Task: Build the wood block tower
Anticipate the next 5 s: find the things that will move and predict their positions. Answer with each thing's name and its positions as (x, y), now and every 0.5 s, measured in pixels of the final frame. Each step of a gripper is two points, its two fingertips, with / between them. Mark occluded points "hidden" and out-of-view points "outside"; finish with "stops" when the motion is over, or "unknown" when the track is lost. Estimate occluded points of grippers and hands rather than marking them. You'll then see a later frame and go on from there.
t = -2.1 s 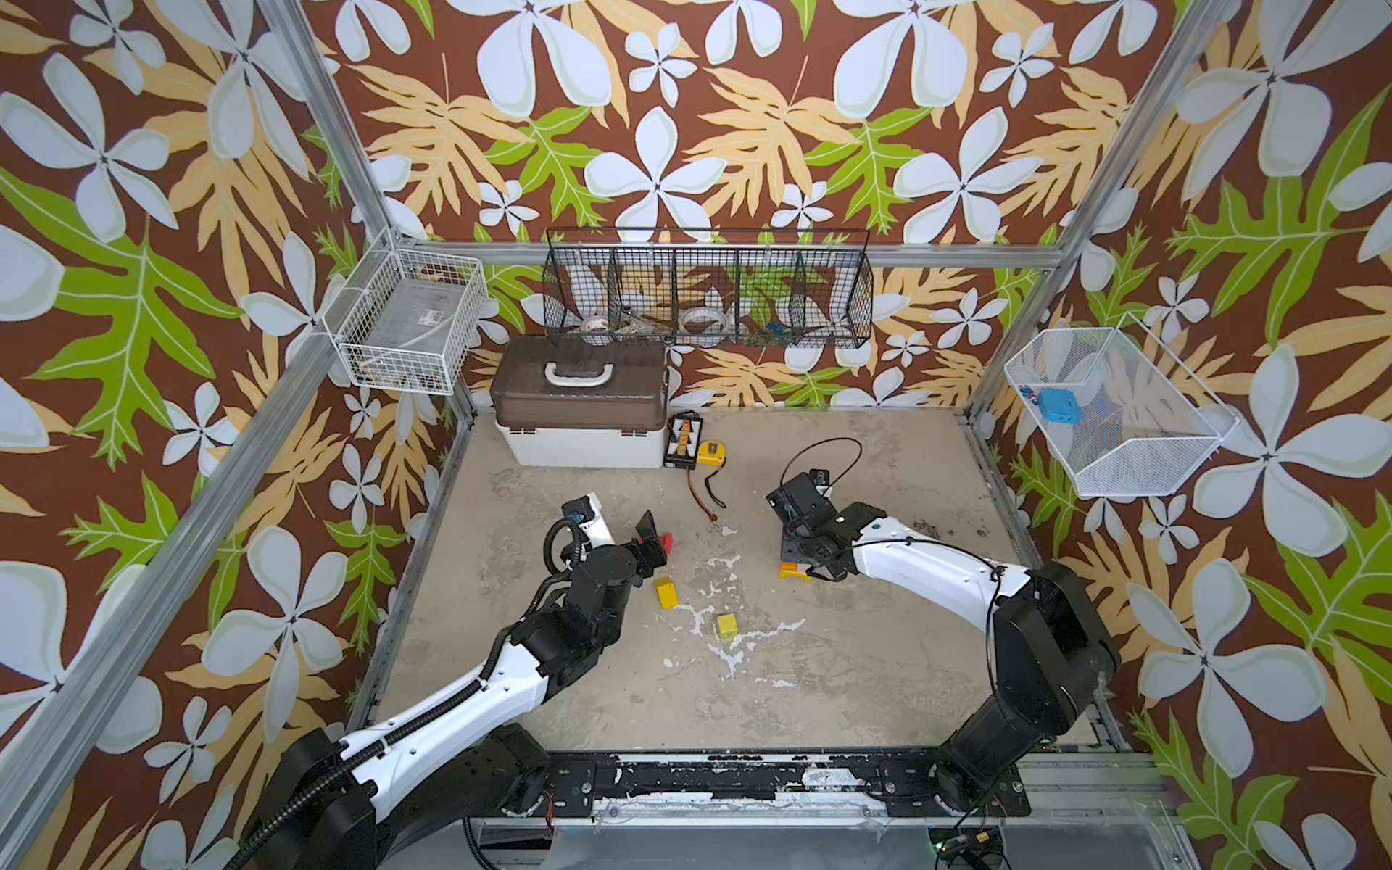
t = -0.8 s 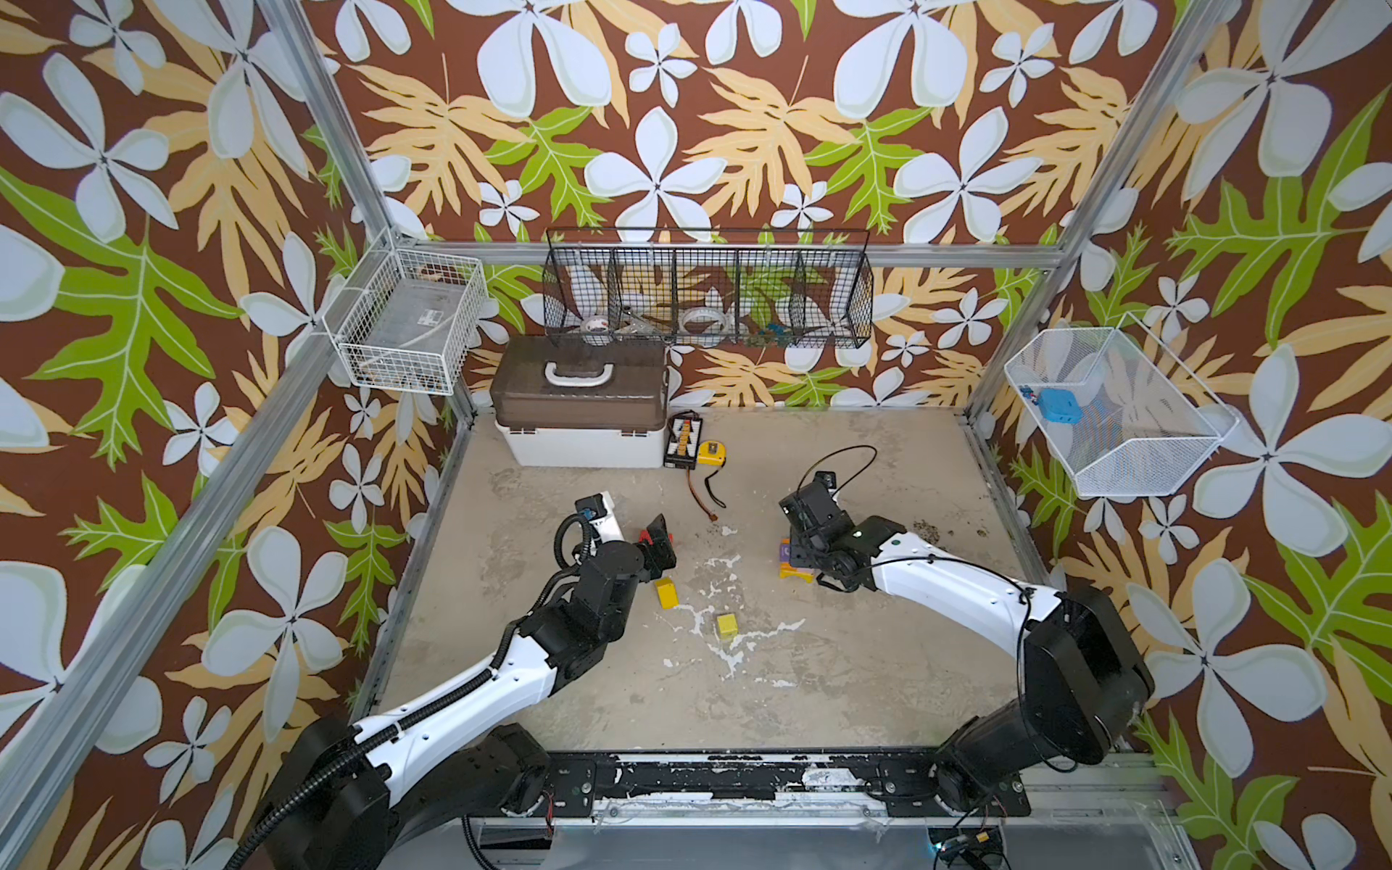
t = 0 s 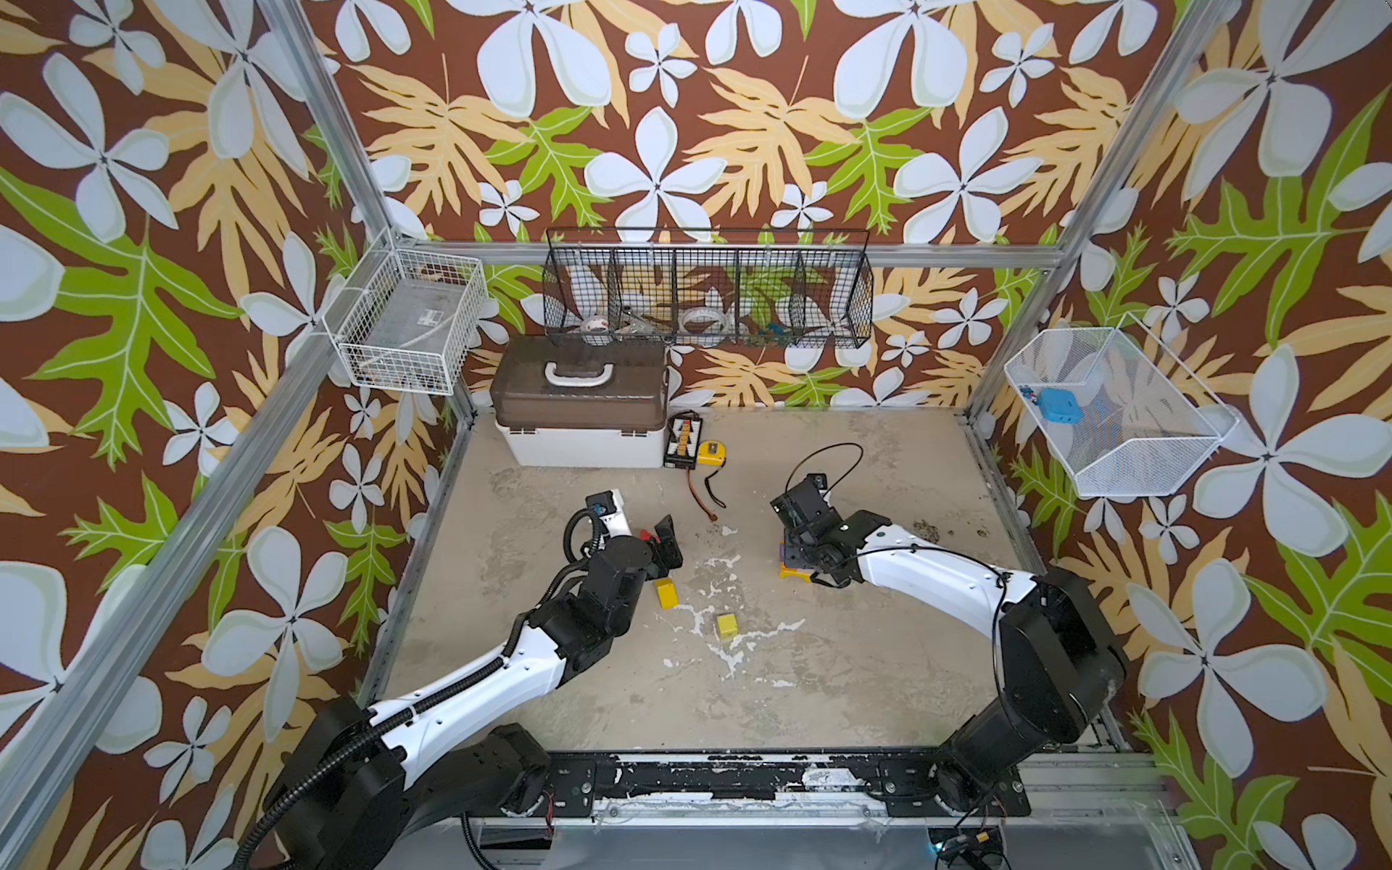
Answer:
robot's left gripper: (617, 531)/(669, 519) (635, 531)/(686, 522) (701, 544)/(735, 545) (722, 557)/(752, 560) (730, 560)/(758, 564) (731, 561)/(759, 565) (731, 561)/(759, 566) (735, 556)/(763, 561) (748, 557)/(774, 562) (752, 551)/(778, 556) (755, 548)/(780, 552)
robot's right gripper: (797, 544)/(823, 545) (798, 544)/(824, 545) (799, 540)/(823, 540) (801, 540)/(822, 540) (800, 535)/(822, 536) (798, 542)/(820, 542) (798, 542)/(820, 542) (798, 541)/(819, 542) (800, 538)/(820, 540) (814, 528)/(839, 531) (820, 529)/(846, 532)

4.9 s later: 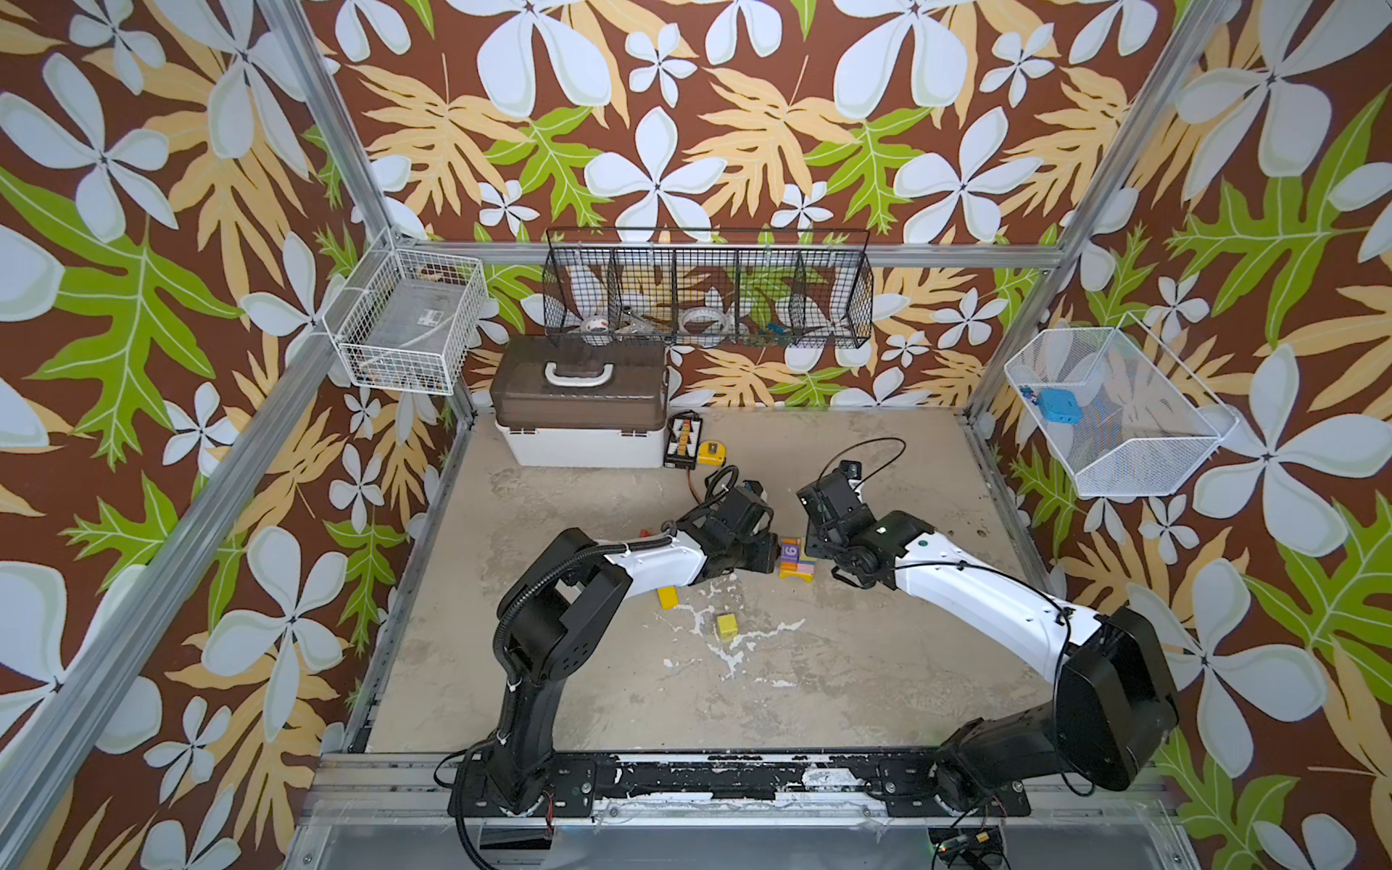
robot's left gripper: (755, 548)/(781, 552) (754, 548)/(780, 552) (754, 550)/(780, 554) (756, 551)/(782, 555) (703, 529)/(732, 531) (607, 530)/(655, 519) (626, 532)/(679, 532) (690, 591)/(729, 608) (704, 612)/(741, 634) (719, 614)/(747, 636) (722, 621)/(748, 643)
robot's right gripper: (820, 528)/(845, 532) (821, 529)/(847, 532) (821, 529)/(847, 532) (821, 529)/(846, 533) (790, 543)/(822, 542) (719, 613)/(745, 600) (731, 550)/(782, 536) (880, 502)/(935, 521) (870, 500)/(923, 516) stops

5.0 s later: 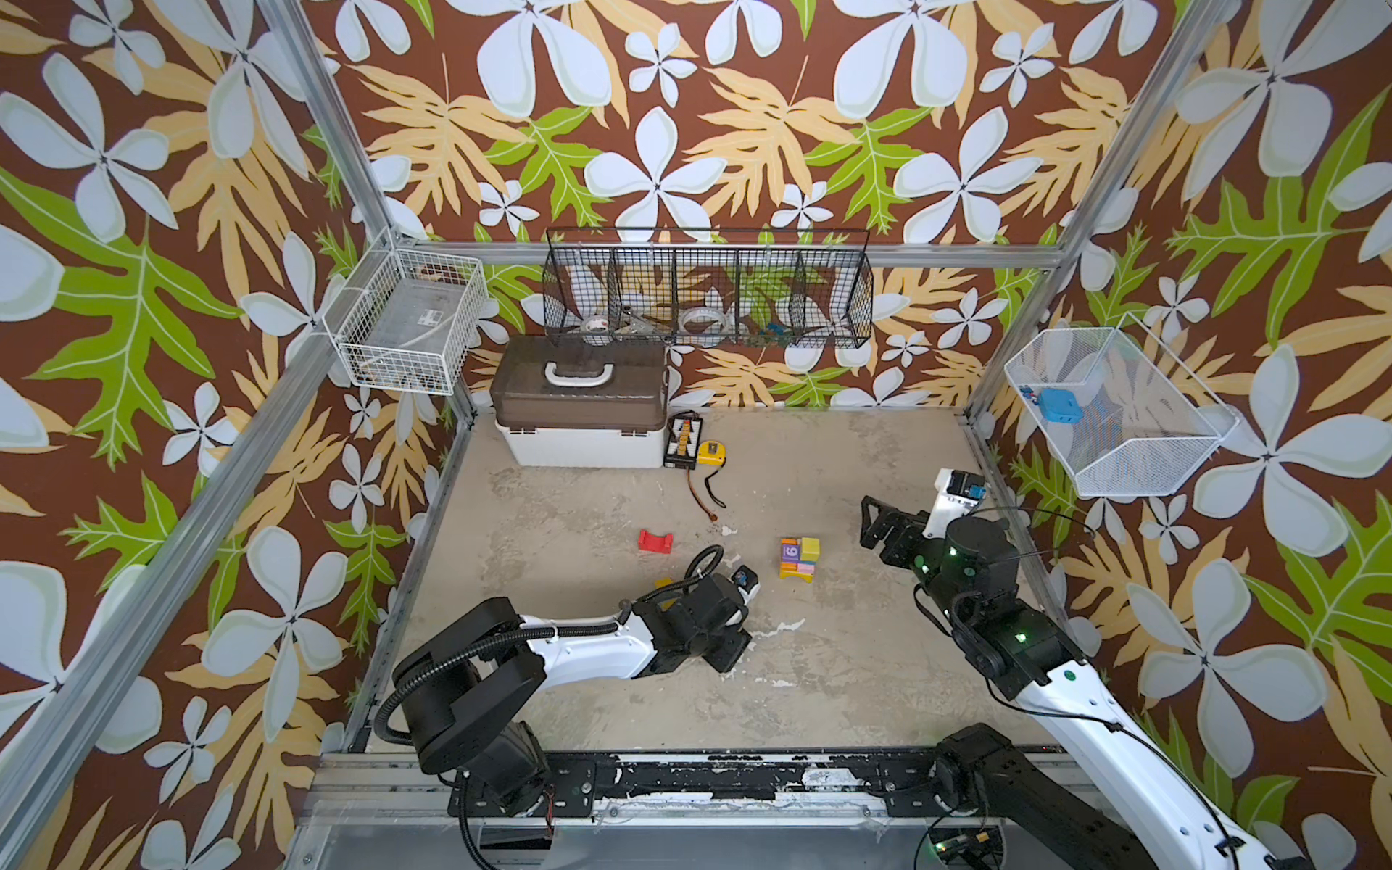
robot's left gripper: (722, 621)/(747, 643) (727, 623)/(746, 640) (730, 619)/(744, 631) (760, 520)/(775, 534) (780, 501)/(787, 517) (783, 529)/(782, 546) (789, 534)/(787, 550) (793, 536)/(792, 551) stops

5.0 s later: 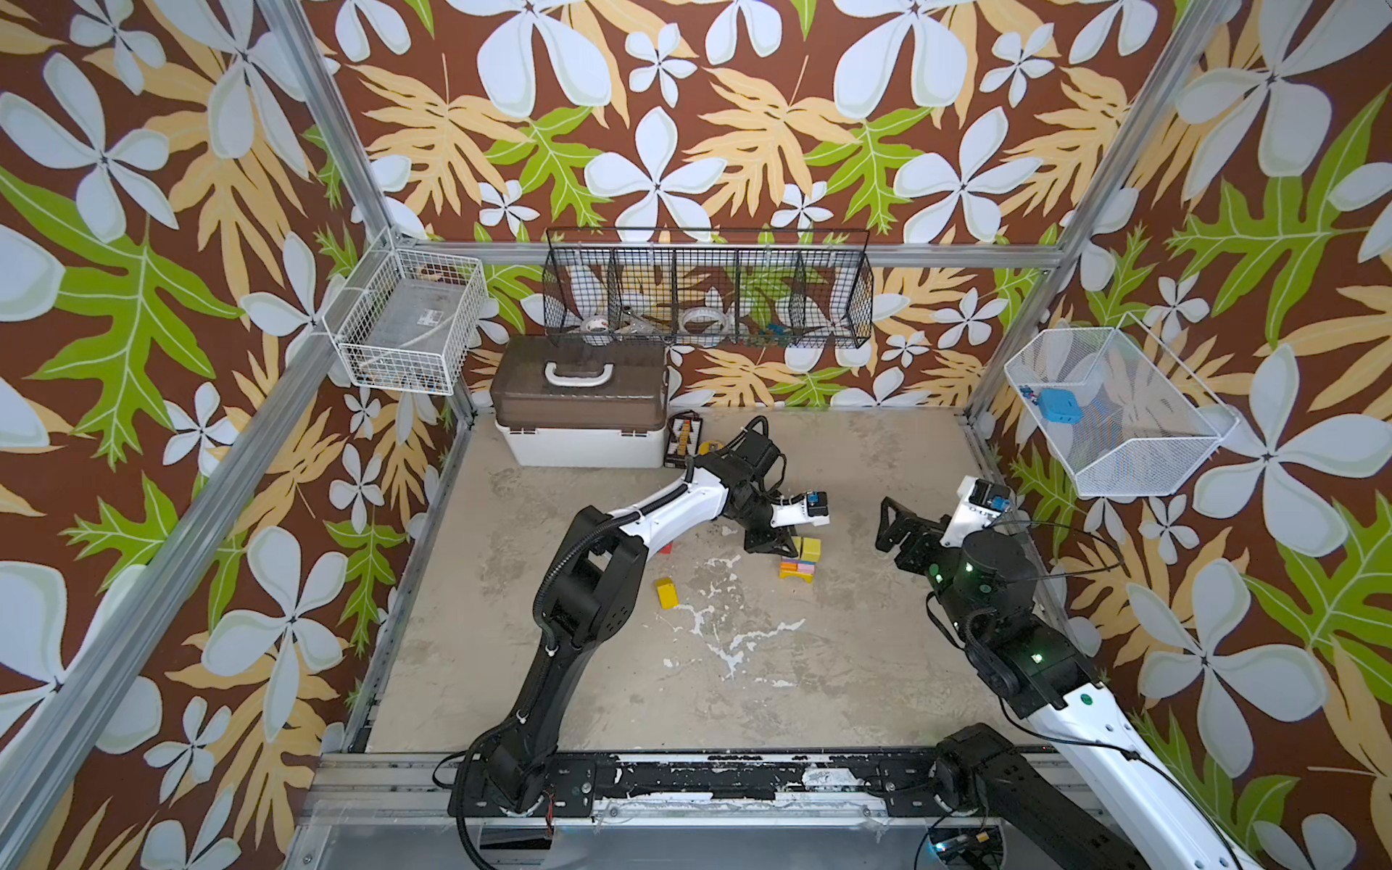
robot's left gripper: (798, 541)/(798, 556) (803, 513)/(804, 561) (683, 474)/(736, 494) (702, 516)/(740, 514) (723, 543)/(762, 542) (729, 544)/(769, 545) (741, 544)/(781, 546) (742, 544)/(781, 546) (741, 543)/(781, 545) (741, 543)/(781, 545) (728, 511)/(773, 514)
robot's right gripper: (885, 500)/(940, 517) (888, 500)/(944, 519) (892, 534)/(931, 563) (851, 547)/(883, 568) (839, 552)/(871, 572) (828, 549)/(860, 567) (825, 548)/(856, 565) (822, 549)/(854, 566) (820, 549)/(851, 566) (819, 549)/(850, 565) (832, 535)/(866, 553)

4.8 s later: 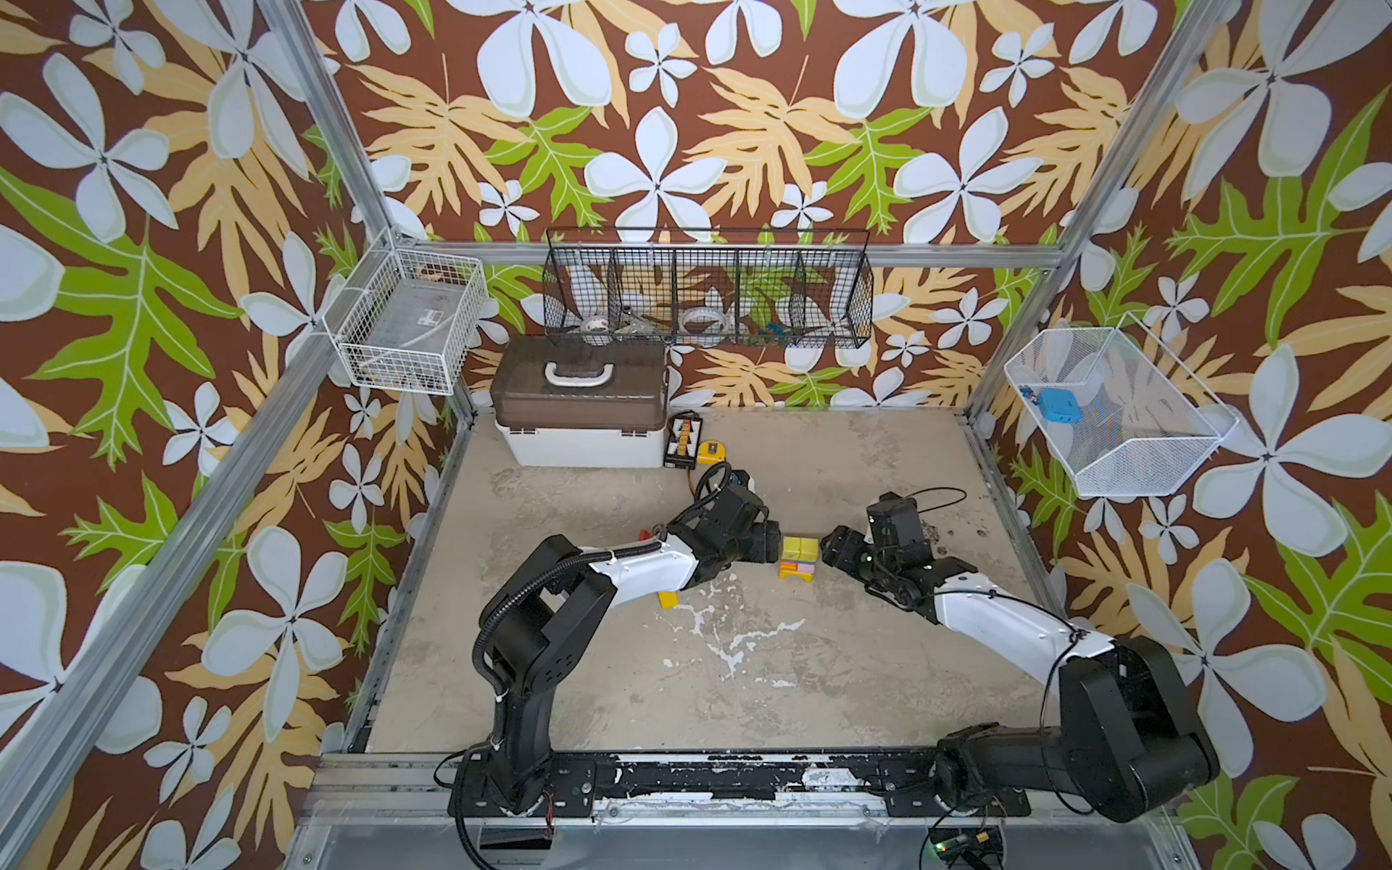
robot's left gripper: (739, 533)/(780, 536) (713, 537)/(756, 542) (745, 557)/(784, 567) (754, 553)/(792, 563) (756, 552)/(794, 561) (757, 550)/(796, 560) (744, 535)/(784, 543) stops

